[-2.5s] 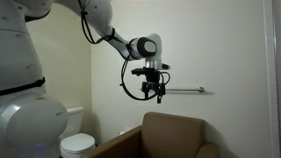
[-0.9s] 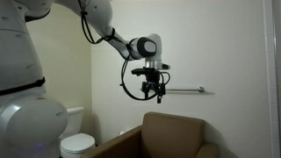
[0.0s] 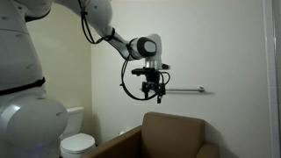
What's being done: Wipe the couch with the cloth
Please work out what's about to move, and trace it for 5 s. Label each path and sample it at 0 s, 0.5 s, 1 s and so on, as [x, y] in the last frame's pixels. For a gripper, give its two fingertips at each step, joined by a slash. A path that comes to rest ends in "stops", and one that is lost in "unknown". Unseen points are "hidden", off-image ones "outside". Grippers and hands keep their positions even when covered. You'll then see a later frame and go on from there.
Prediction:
gripper: [159, 103]/[147, 100] [159, 103]/[147, 100] [159, 103]/[147, 100] [159, 103]/[147, 100] [159, 103]/[147, 100] [159, 103]/[147, 100] [159, 103]/[147, 100] [159, 103]/[147, 100] [159, 103]/[147, 100] [158, 104]/[147, 101] [147, 126]/[137, 121]

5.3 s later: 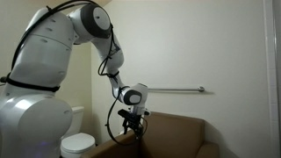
gripper: [135, 142]/[125, 135] [135, 145]/[125, 138] outside outside outside outside outside outside outside outside outside

